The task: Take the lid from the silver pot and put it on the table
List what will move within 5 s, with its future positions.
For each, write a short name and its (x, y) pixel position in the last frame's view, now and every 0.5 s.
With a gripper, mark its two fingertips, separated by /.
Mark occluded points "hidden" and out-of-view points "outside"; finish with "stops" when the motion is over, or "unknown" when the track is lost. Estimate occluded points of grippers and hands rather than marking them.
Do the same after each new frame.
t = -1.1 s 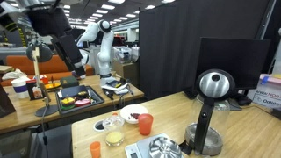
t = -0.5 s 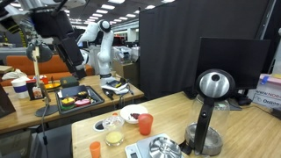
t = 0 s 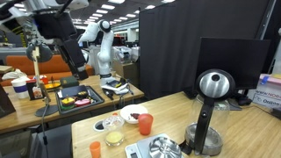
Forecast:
gripper: (86, 78)/(77, 73) (102, 96)/(98, 86) (102, 95)/(97, 86) (109, 100)/(107, 89) (135, 120)/(136, 106) (137, 120)/(138, 106) (140, 123)/(141, 109) (151, 138)/(151, 123) (159, 146)/(160, 130) (159, 146)/(162, 132) (160, 153)/(162, 139)

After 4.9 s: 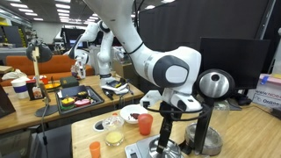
silver pot lid: (165, 149) (165, 149) (165, 149) (166, 146) (166, 137) (139, 146) (131, 151) (127, 154) (125, 156) stops
gripper: (160, 152)/(162, 138) (161, 154)/(162, 143) (160, 149)/(161, 147) (161, 143)/(161, 142) (164, 132)/(164, 131) (137, 142)/(137, 142) (111, 152)/(111, 151) outside outside outside/(125, 152) outside/(124, 146)

